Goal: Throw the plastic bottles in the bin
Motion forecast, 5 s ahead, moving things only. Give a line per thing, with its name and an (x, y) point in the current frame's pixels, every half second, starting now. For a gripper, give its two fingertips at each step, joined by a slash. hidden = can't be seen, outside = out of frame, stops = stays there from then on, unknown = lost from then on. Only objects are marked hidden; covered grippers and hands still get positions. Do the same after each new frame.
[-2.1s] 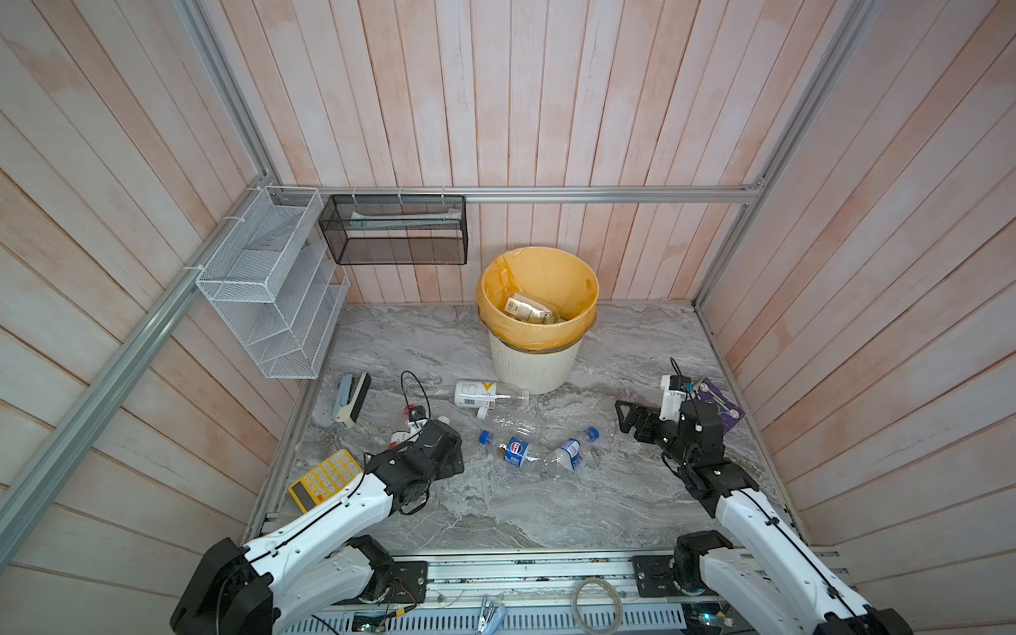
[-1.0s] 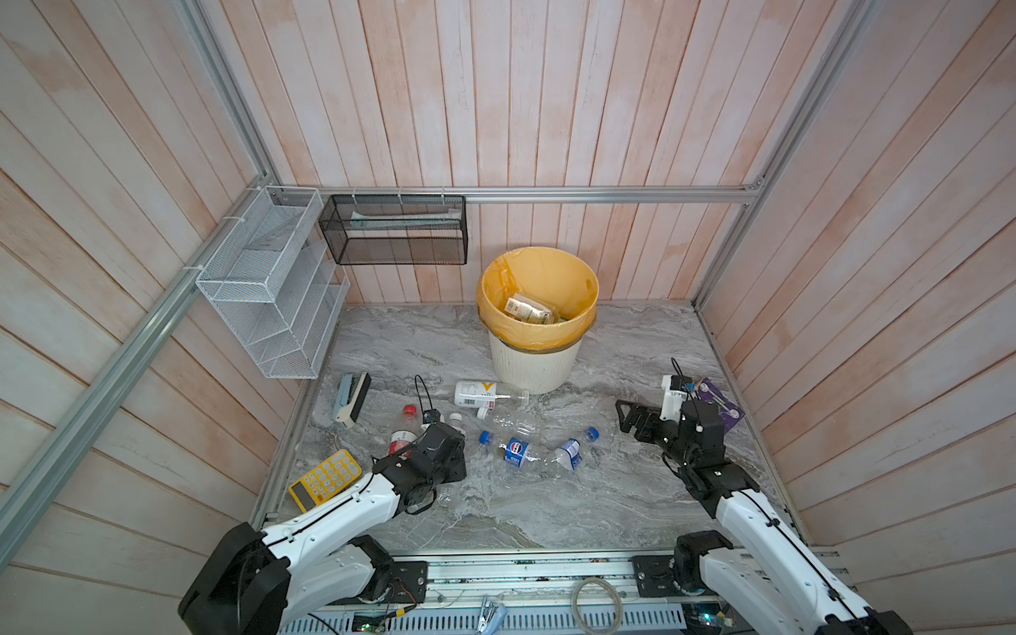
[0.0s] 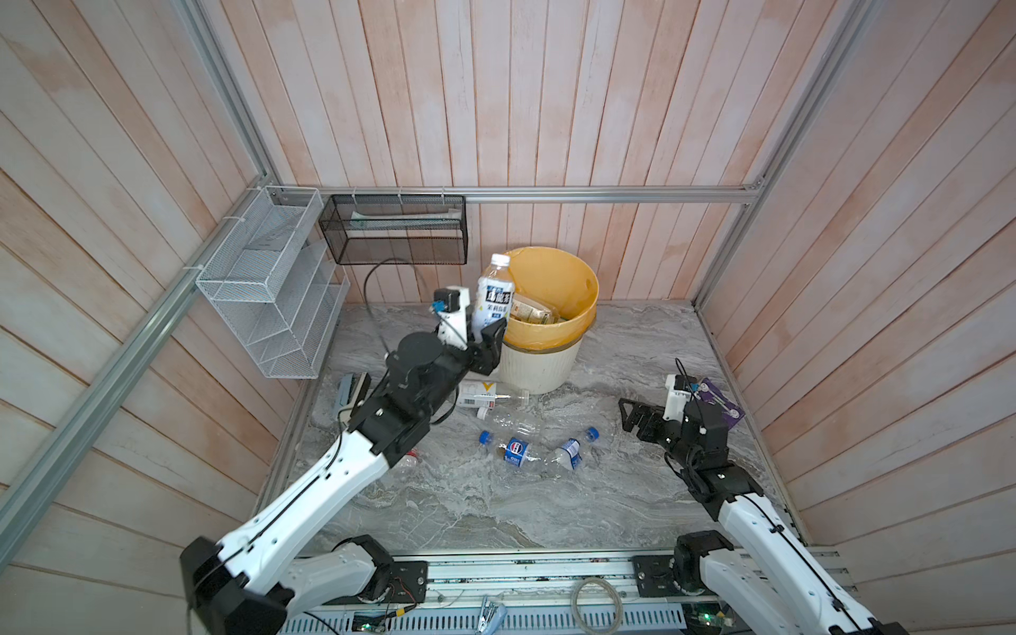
white-capped bottle with white printed label: (492, 303) (544, 306) (535, 305) (525, 306) stops
red-capped bottle with red label: (406, 444) (406, 444) (411, 446) (416, 444) hidden hidden (436, 382) (498, 281) (551, 313) stops
left gripper: (478, 324)/(505, 322) (514, 295)/(535, 287) (463, 340)/(483, 333) (409, 411)/(437, 412) (408, 432)/(440, 436) (411, 435)/(441, 437) (430, 392)/(460, 391) (485, 304)/(515, 300) (495, 315)/(515, 309) (475, 411)/(495, 410) (498, 446)/(516, 449)

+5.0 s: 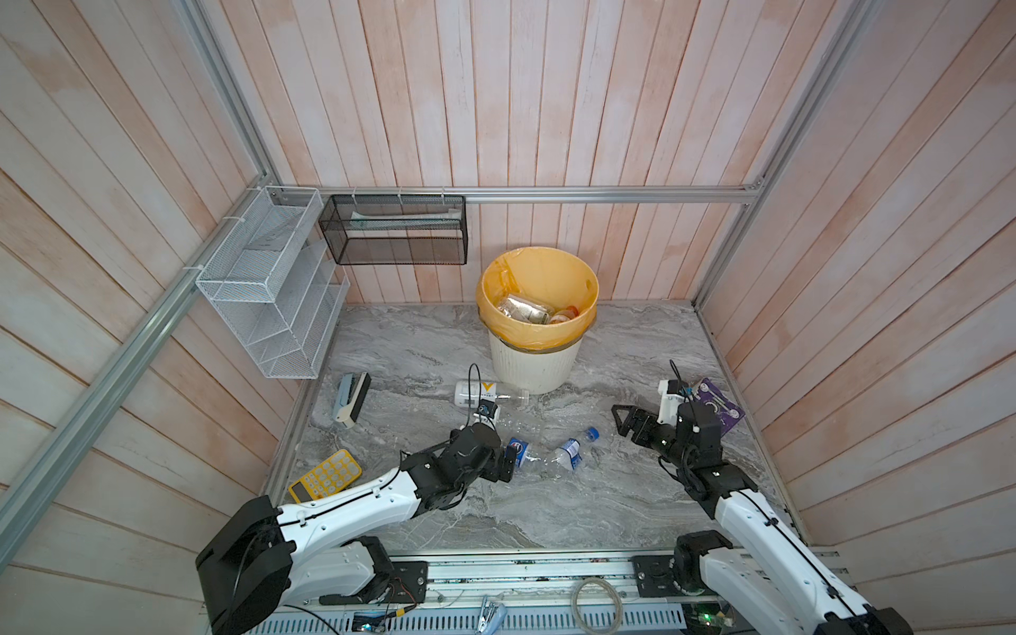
blue-capped water bottle: (568, 452) (568, 452) (560, 448) (559, 447) (564, 447) (577, 449) (581, 449) (586, 443) (594, 397) (591, 297) (557, 295)
left gripper: (498, 446)/(516, 449) (494, 438)/(510, 438) (491, 438)/(506, 438) (489, 439)/(505, 439) (486, 439)/(503, 439) (481, 437)/(499, 438) (476, 433)/(494, 435) (476, 433)/(494, 435) (473, 433)/(491, 433) (463, 430)/(482, 427) (455, 431)/(475, 426)
right gripper: (613, 406)/(630, 411) (579, 444)/(597, 437) (564, 452)/(579, 437) (556, 443)/(572, 428) (554, 436)/(571, 423) (577, 437)/(593, 423) (580, 426)/(599, 421) (572, 441)/(597, 441) (579, 400)/(605, 401) (572, 302)/(602, 305) (560, 350)/(588, 352)

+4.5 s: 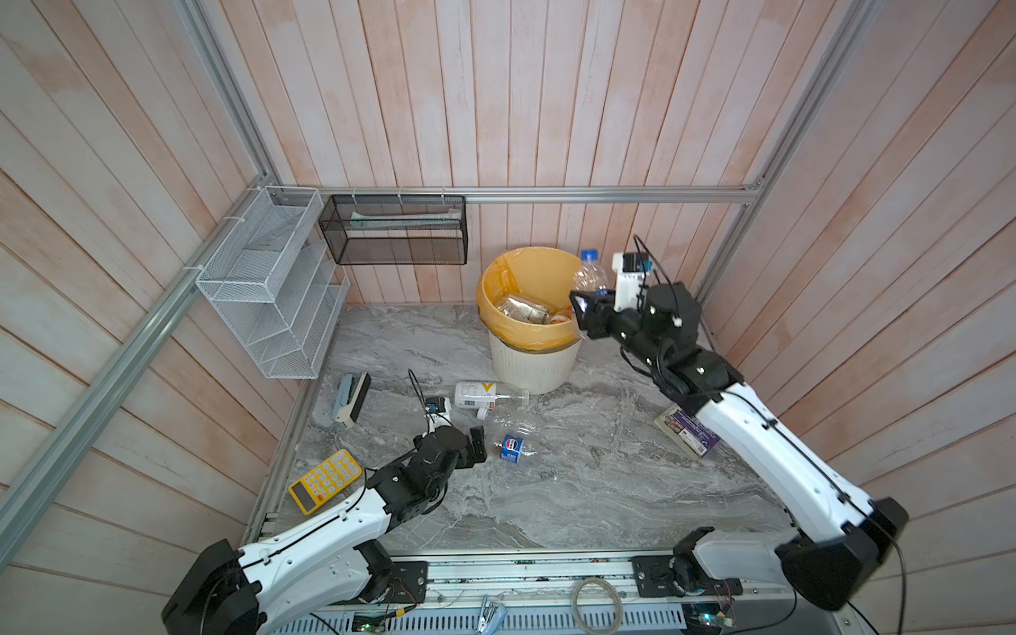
blue-capped water bottle: (591, 291) (554, 296) (525, 300) stops
blue-capped Pepsi bottle: (516, 449) (516, 449) (516, 449) (515, 451) (514, 454) (543, 434) (619, 381) (566, 281) (524, 310) stops
left gripper: (462, 430)/(481, 427) (455, 431)/(475, 426) (446, 433)/(466, 426) (435, 436)/(456, 428) (434, 437)/(455, 429) (435, 437)/(456, 430) (440, 433)/(460, 429) (447, 430)/(467, 425) (440, 429)/(460, 424) (432, 433)/(453, 426) (428, 437)/(450, 430)
right gripper: (571, 295)/(602, 298) (559, 354)/(587, 356) (540, 418)/(564, 414) (505, 468)/(526, 448) (499, 467)/(518, 446) (530, 443)/(552, 429) (597, 383)/(635, 386) (564, 289)/(597, 295) (567, 322)/(594, 329) (522, 415)/(544, 408) (509, 438)/(525, 419)

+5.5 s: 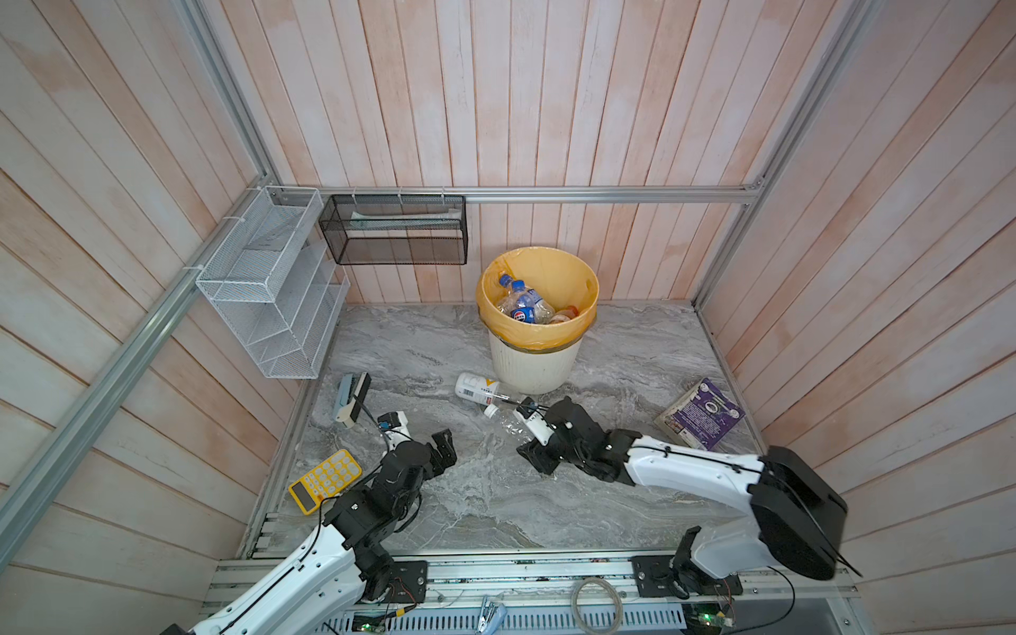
clear unlabelled bottle with white cap: (518, 429) (595, 374) (576, 269) (546, 283) stops
bottle with white and yellow label: (489, 392) (488, 395) (489, 393) (490, 393) (489, 395) (486, 396) (482, 398) (525, 401) (602, 402) (608, 265) (557, 283)
right gripper: (519, 449)/(535, 427) (583, 395)/(615, 391) (574, 286)/(602, 290) (565, 322)/(591, 328) (497, 404)/(520, 393) (474, 418)/(492, 396) (469, 412)/(485, 391) (510, 408)/(535, 397) (579, 400)/(621, 405) (587, 262)/(624, 268) (559, 265)/(583, 270)

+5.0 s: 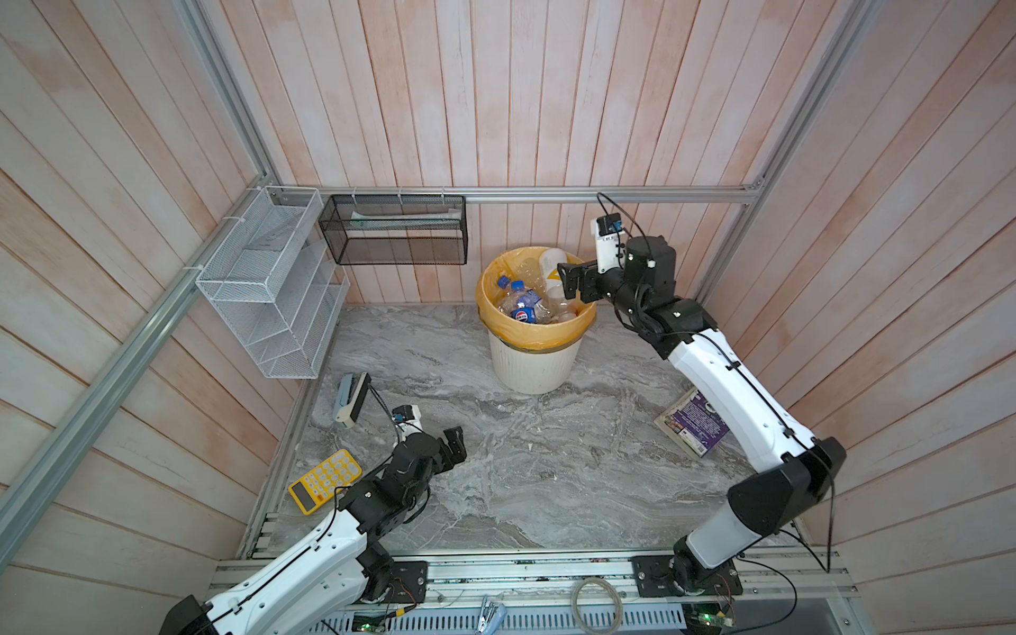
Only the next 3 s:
left gripper: (440, 432)/(460, 427) (435, 432)/(456, 425) (383, 403)/(424, 398) (360, 396)/(398, 393) (354, 391)/(396, 389) (364, 379)/(408, 376) (364, 379)/(408, 376)
right gripper: (559, 265)/(583, 270) (618, 332)/(643, 337) (645, 397)/(679, 400) (648, 390)/(685, 393) (642, 381)/(684, 383) stops

